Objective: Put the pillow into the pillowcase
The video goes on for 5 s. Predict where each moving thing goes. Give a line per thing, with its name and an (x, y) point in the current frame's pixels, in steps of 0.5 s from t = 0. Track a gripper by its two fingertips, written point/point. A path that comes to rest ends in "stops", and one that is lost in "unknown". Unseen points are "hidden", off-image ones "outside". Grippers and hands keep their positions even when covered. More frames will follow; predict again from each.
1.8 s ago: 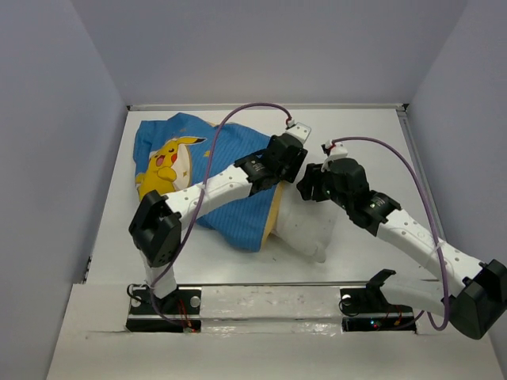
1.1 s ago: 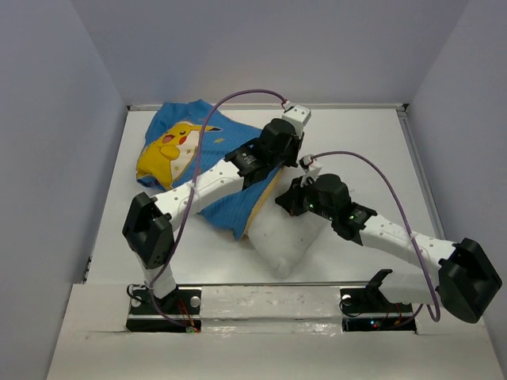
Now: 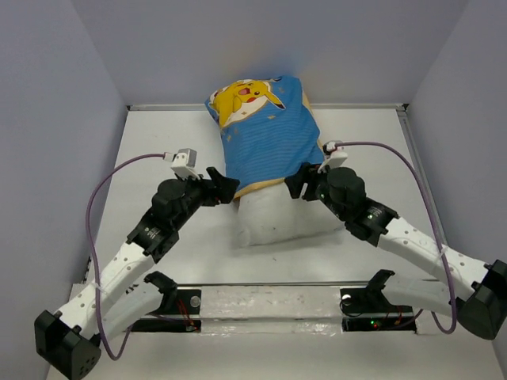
white pillow: (274, 165) (274, 165) (258, 174) (251, 190) (254, 195) (255, 192) (254, 184) (253, 178) stops
blue and yellow Pikachu pillowcase: (266, 131) (267, 131) (253, 139) (227, 163) (217, 171) (218, 162) (226, 154) (230, 148) (230, 144) stops
robot's left gripper: (218, 182)/(240, 182) (197, 182)/(218, 177) (157, 170)/(183, 162) (162, 159)/(189, 156) (248, 171)/(272, 183) (265, 165)/(288, 182) (275, 161)/(279, 164) (256, 146)/(278, 159) (256, 146)/(277, 158) (263, 152)/(281, 166) (277, 148)/(277, 148)
robot's right gripper: (284, 179)/(300, 177) (239, 217)/(261, 200) (237, 200)/(237, 200) (332, 136)/(332, 136) (325, 188)/(325, 188) (320, 194)/(320, 194) (318, 196)/(318, 196) (319, 178)/(336, 179) (284, 184)/(295, 181) (293, 195)/(293, 195) (285, 194)/(307, 191)

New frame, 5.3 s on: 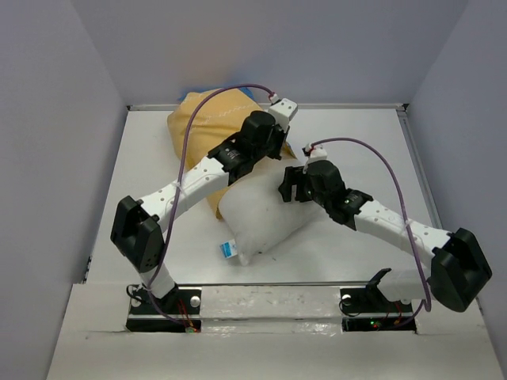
white pillow: (250, 174) (246, 171) (263, 169) (265, 168) (267, 167) (268, 164) (272, 154) (299, 144) (321, 139) (325, 125) (295, 146)
blue and yellow Pikachu pillowcase: (225, 142) (236, 138) (255, 137) (257, 135) (259, 133) (259, 132) (262, 125) (274, 129) (273, 130) (265, 118) (250, 143)
robot's left gripper: (283, 141)/(283, 141) (301, 147)/(301, 147) (303, 171)/(321, 175) (228, 185)/(252, 187) (212, 204)/(234, 201) (229, 189)/(229, 189) (240, 177)/(240, 177) (274, 122)/(274, 122) (264, 140)/(264, 140) (290, 106)/(290, 106) (260, 153)/(260, 153)
robot's right gripper: (281, 186)/(300, 183) (273, 183)/(273, 183) (297, 171)/(297, 171) (308, 165)/(325, 165) (266, 204)/(285, 194) (248, 197)/(273, 183) (272, 169)/(272, 169) (305, 111)/(305, 111) (308, 97)/(308, 97) (332, 70)/(332, 70) (284, 114)/(284, 114)

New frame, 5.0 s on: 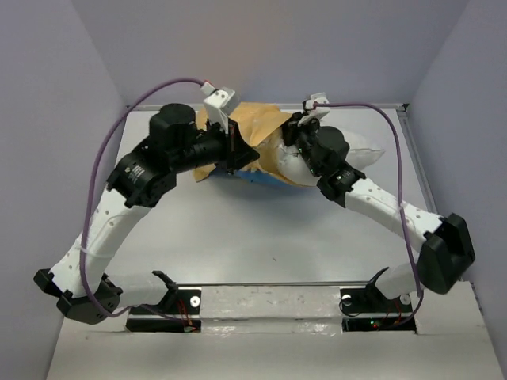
white pillow: (295, 146) (226, 169) (218, 189) (219, 200) (219, 203) (221, 203) (215, 199) (211, 192) (236, 174) (258, 149) (258, 149)
blue and yellow Pikachu pillowcase: (250, 143) (194, 157) (186, 179) (189, 194) (190, 197) (190, 196) (189, 193) (185, 183) (219, 158) (252, 135) (252, 135)
robot's left gripper: (260, 153)/(260, 153) (244, 181)/(245, 182) (232, 183)/(251, 195) (254, 182)/(276, 194) (264, 182)/(285, 197) (265, 178)/(271, 182) (271, 170)/(271, 170) (283, 152)/(283, 152) (304, 159)/(304, 159) (297, 179)/(317, 187) (226, 210)/(246, 212)
robot's right gripper: (283, 114)/(283, 114) (260, 162)/(260, 162) (261, 203)/(278, 194) (294, 209)/(294, 209) (296, 215)/(296, 215) (292, 212)/(300, 209) (276, 203)/(299, 197) (261, 213)/(261, 213) (272, 200)/(272, 200) (291, 172)/(291, 172) (296, 177)/(296, 177)

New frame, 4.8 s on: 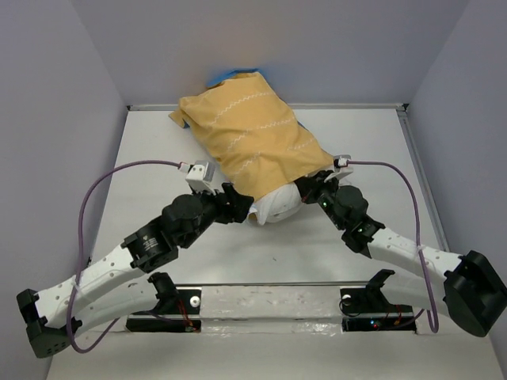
white pillow: (258, 149) (258, 150) (258, 150) (257, 146) (278, 147) (237, 159) (216, 173) (218, 170) (233, 168) stops
blue and yellow Pikachu pillowcase: (252, 135) (252, 135) (252, 135) (247, 130) (244, 148) (203, 149) (189, 157) (191, 156) (201, 148) stops
robot's left gripper: (233, 196)/(254, 199) (234, 209)/(253, 213) (239, 202)/(240, 202) (248, 192)/(248, 192) (272, 181)/(272, 181) (275, 187)/(275, 187) (235, 201)/(235, 201) (261, 186)/(261, 186) (300, 174)/(300, 174) (269, 167)/(269, 167) (281, 174)/(281, 174)
robot's right gripper: (296, 175)/(296, 175) (295, 180)/(295, 180) (296, 182)/(296, 182) (292, 176)/(292, 176) (324, 117)/(324, 117) (281, 166)/(281, 166) (263, 200)/(282, 188) (280, 207)/(285, 203) (286, 198)/(287, 198) (293, 216)/(308, 201) (273, 214)/(281, 206)

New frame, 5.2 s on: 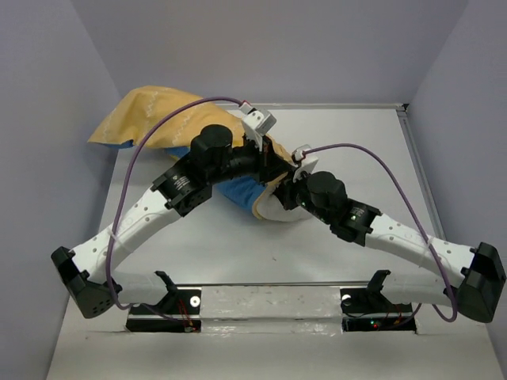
white pillow: (234, 163) (260, 174) (295, 162) (321, 152) (320, 152) (320, 152) (320, 152) (320, 152) (320, 152) (302, 147) (257, 166)
blue and yellow Pikachu pillowcase: (200, 143) (263, 131) (301, 117) (326, 117) (325, 118) (325, 119) (325, 119) (325, 119) (325, 119) (300, 124) (238, 149)
robot's left gripper: (293, 166)/(293, 166) (328, 129)/(328, 129) (316, 149)/(316, 149) (331, 141)/(361, 159) (249, 86)/(274, 93) (242, 159)/(266, 167) (257, 180)/(275, 187) (270, 181)/(276, 183) (278, 179)/(278, 179) (269, 153)/(269, 153) (279, 166)/(279, 166)
robot's right gripper: (273, 185)/(273, 185) (269, 166)/(269, 166) (291, 171)/(291, 171) (341, 174)/(341, 174) (340, 175)/(340, 175) (334, 176)/(334, 176) (334, 177)/(334, 177) (334, 176)/(334, 176) (334, 175)/(334, 175) (342, 150)/(342, 150) (330, 163)/(341, 173)

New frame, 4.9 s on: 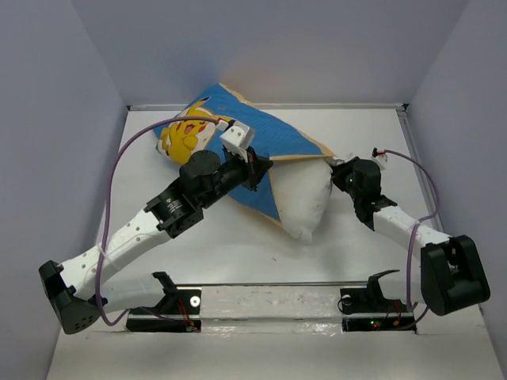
white pillow: (258, 165) (253, 170) (255, 165) (270, 155) (271, 150) (267, 150) (265, 150) (264, 150) (249, 150) (224, 176) (229, 173)
blue and yellow Pikachu pillowcase: (240, 147) (229, 158) (236, 151) (258, 141) (257, 138) (253, 140) (251, 142) (250, 141) (235, 137) (205, 148) (208, 148)
robot's left gripper: (272, 161)/(272, 161) (294, 159)/(294, 159) (322, 156)/(322, 156) (296, 187)/(296, 187) (288, 217)/(288, 217) (251, 237)/(269, 247) (260, 235)/(283, 242) (276, 218)/(286, 219) (242, 190)/(242, 190) (210, 136)/(210, 136) (225, 112)/(225, 112)
robot's right gripper: (332, 167)/(334, 168) (325, 174)/(342, 178) (291, 208)/(291, 208) (296, 178)/(296, 178) (299, 175)/(299, 175) (306, 175)/(306, 175) (307, 168)/(307, 168) (307, 168)/(307, 168) (282, 182)/(296, 184) (273, 179)/(289, 164) (276, 169)/(290, 161)

